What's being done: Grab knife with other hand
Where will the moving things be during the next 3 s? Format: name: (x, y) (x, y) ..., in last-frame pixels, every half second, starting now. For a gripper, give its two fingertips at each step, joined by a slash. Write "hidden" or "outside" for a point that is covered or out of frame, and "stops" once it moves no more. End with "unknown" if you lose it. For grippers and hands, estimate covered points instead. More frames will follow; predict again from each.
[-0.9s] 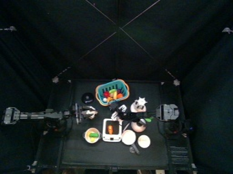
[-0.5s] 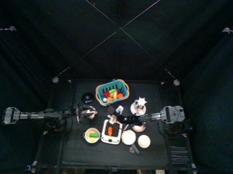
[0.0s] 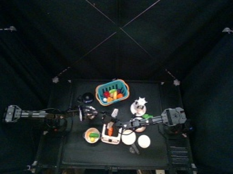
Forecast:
toy knife with pink blade: (104, 114) (102, 116) (103, 116) (103, 117) (104, 117) (104, 118) (103, 119)
left gripper: (98, 111)/(97, 118) (99, 112)/(98, 118) (100, 114)/(99, 117) (100, 115)/(100, 117) (101, 115)/(100, 117) (101, 116)/(100, 118) (100, 118)/(100, 120)
right gripper: (102, 114)/(103, 113) (100, 116)/(102, 114) (100, 117)/(102, 114) (108, 120)/(109, 114) (119, 119)/(121, 112) (127, 116)/(128, 114) (121, 118)/(122, 116)

